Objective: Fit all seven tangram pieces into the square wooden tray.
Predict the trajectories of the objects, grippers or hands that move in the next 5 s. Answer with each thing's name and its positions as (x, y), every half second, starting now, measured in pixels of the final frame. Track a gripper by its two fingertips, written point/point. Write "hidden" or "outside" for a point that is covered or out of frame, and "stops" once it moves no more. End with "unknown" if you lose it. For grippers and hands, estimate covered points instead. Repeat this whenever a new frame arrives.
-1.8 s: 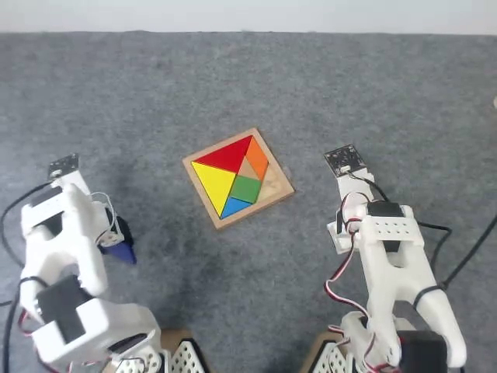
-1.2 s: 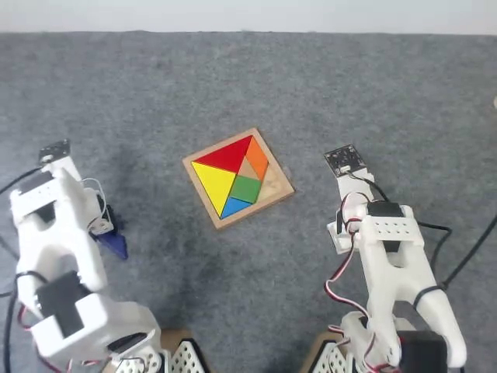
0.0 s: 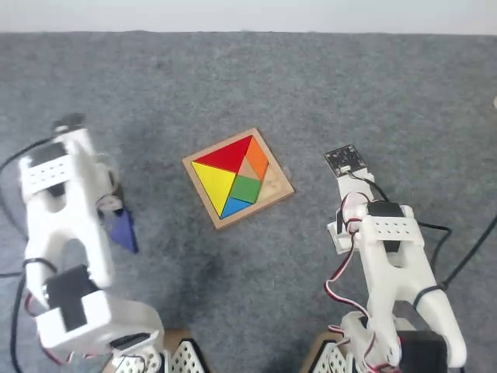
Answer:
left gripper: (105, 217)/(122, 212) (105, 232)/(130, 230) (102, 232)/(126, 229) (93, 229)/(116, 226) (93, 234)/(139, 227) (95, 236)/(149, 229) (95, 236)/(145, 229) (95, 236)/(144, 229) (97, 237)/(143, 231) (101, 237)/(136, 233) (101, 235)/(128, 231)

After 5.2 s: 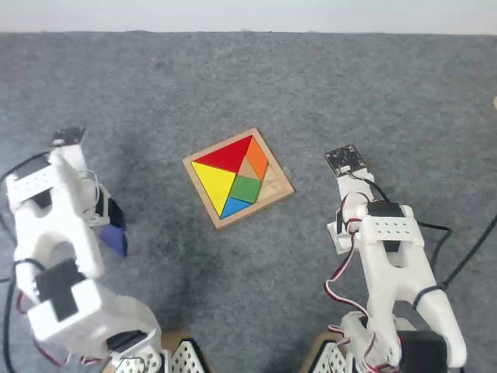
purple triangle tangram piece: (115, 235) (115, 235) (116, 235) (118, 234) (121, 234) (119, 230) (116, 226) (114, 223) hidden hidden hidden
left gripper: (99, 233)/(125, 229) (98, 232)/(131, 225) (100, 238)/(135, 234) (102, 246)/(132, 242) (111, 245)/(137, 241) outside outside outside outside outside outside
right gripper: (353, 220)/(345, 223) (353, 220)/(345, 223) (353, 220)/(345, 223) (353, 220)/(345, 223) (342, 219)/(333, 223) (284, 214)/(275, 222) (226, 209)/(217, 221) (176, 206)/(166, 222) (154, 212)/(142, 230) (133, 218)/(118, 238) (138, 210)/(122, 229)

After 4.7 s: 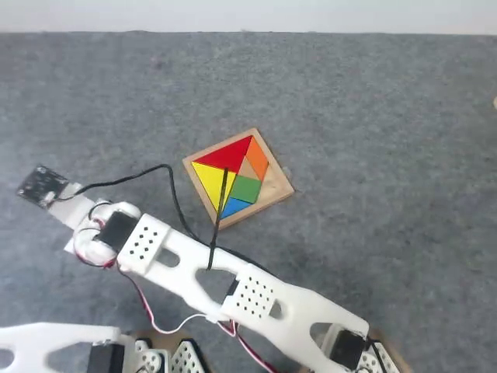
right gripper: (124, 220)/(109, 241) (148, 203)/(131, 221) (162, 194)/(144, 210) (154, 197)/(133, 208) (146, 199)/(123, 208) (153, 198)/(129, 206) (162, 196)/(138, 203) (161, 189)/(138, 196) (161, 192)/(138, 200) (169, 201)/(149, 212) (181, 207)/(165, 223)

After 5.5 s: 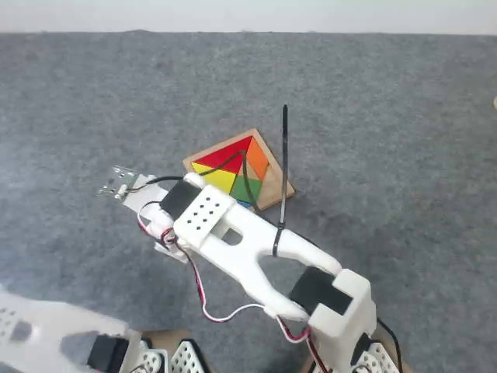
purple triangle tangram piece: hidden hidden hidden hidden hidden (262, 176) (252, 176) (271, 181) (265, 185) (269, 186) (270, 185)
right gripper: (193, 214)/(181, 235) (188, 215)/(176, 235) (184, 216)/(170, 236) (180, 217)/(165, 236) (201, 183)/(184, 201) (258, 168)/(236, 171) (258, 162)/(251, 179) (265, 166)/(278, 180) (259, 170)/(277, 182) (260, 170)/(280, 183) (251, 163)/(258, 187)

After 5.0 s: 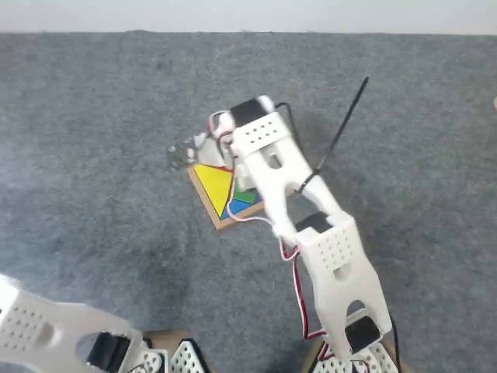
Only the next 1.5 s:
left gripper: outside outside (95, 242)/(108, 241) (116, 254)/(129, 253)
right gripper: (251, 163)/(258, 187) (272, 128)/(253, 141) (340, 214)/(325, 220) (361, 254)/(349, 258)

